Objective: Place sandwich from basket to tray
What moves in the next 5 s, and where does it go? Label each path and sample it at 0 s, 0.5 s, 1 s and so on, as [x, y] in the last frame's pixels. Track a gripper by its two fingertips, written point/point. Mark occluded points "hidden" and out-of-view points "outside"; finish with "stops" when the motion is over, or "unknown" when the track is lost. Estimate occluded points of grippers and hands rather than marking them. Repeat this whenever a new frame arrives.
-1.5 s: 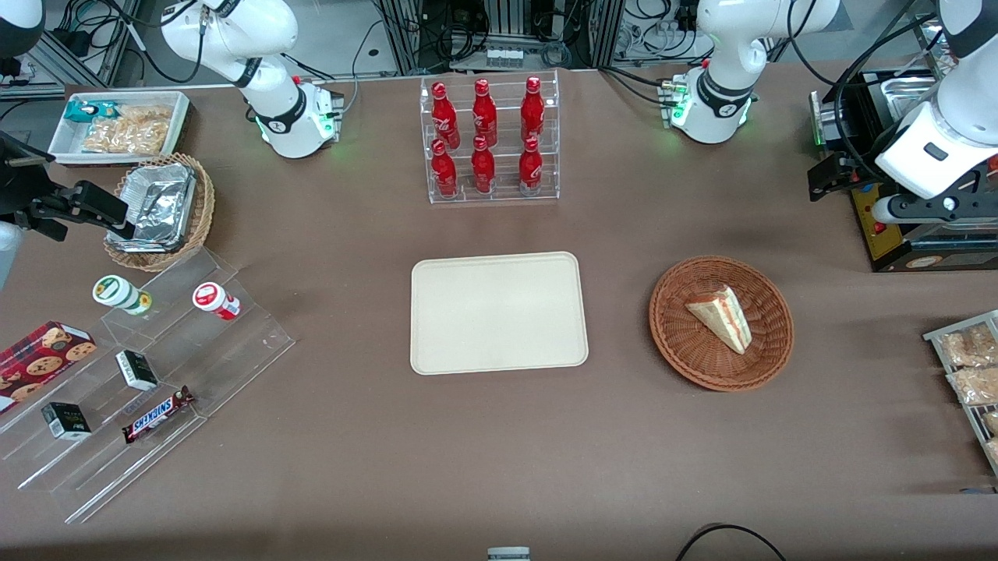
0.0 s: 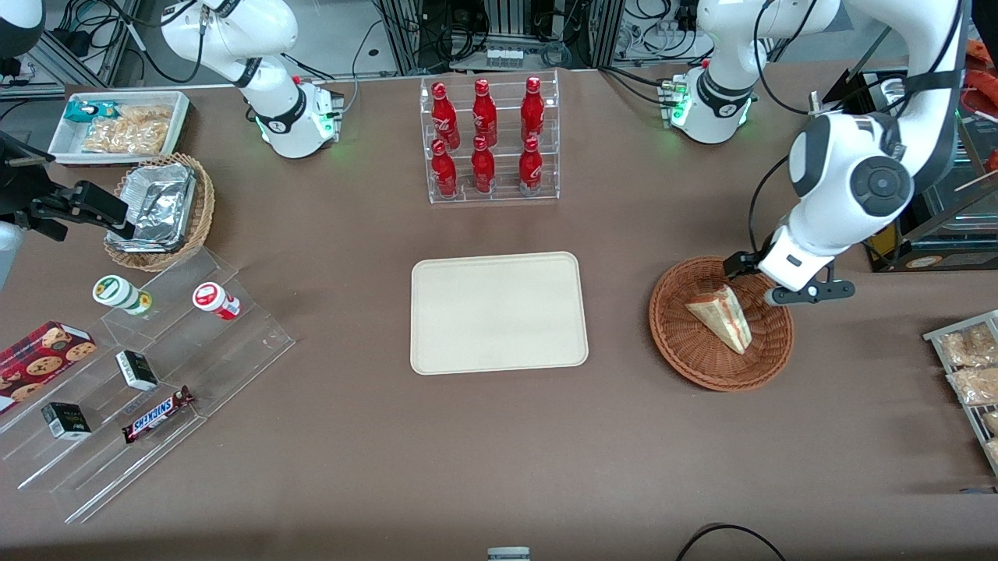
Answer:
triangular sandwich: [720, 318] [720, 318] [720, 318] [717, 318] [708, 318] [699, 318] [647, 321] [585, 325] [541, 325] [518, 322] [506, 318]
gripper: [732, 277]/[779, 271] [721, 301]/[756, 277] [715, 316]/[738, 284] [709, 315]/[731, 285] [715, 309]/[722, 300] [704, 301]/[710, 296] [642, 294]/[648, 291] [579, 298]/[586, 296] [530, 298]/[537, 297] [508, 298]/[515, 296] [495, 292]/[501, 290]

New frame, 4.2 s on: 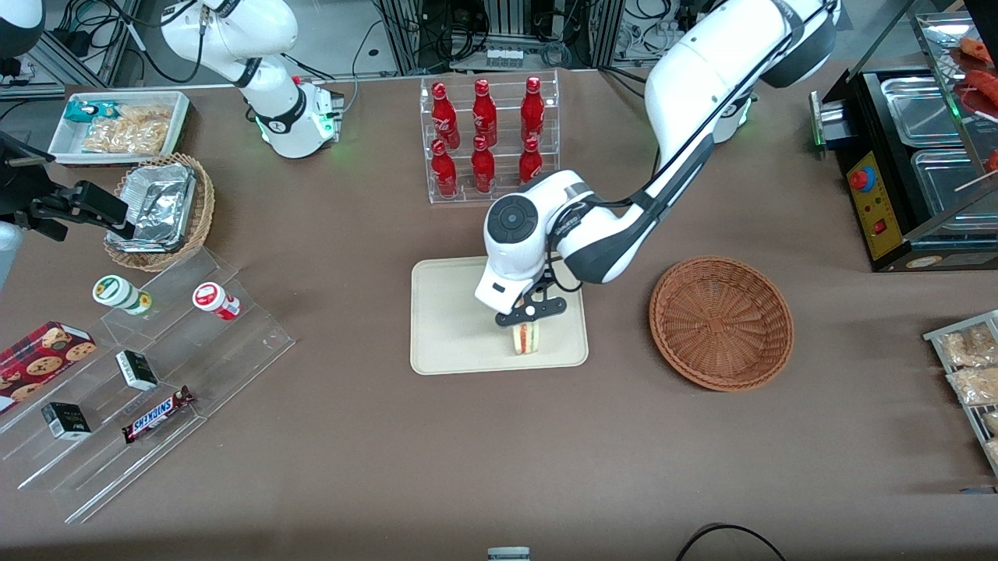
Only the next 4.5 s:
triangular sandwich: [526, 324] [513, 320] [501, 316] stops
gripper: [520, 299]/[526, 298] [503, 297]/[509, 295] [494, 293]/[501, 291] [478, 299]/[508, 291] [484, 284]/[529, 271] [533, 291]/[577, 272] [598, 302]/[645, 282] [645, 296]/[694, 277] [693, 270]/[746, 254] [744, 245]/[803, 235]

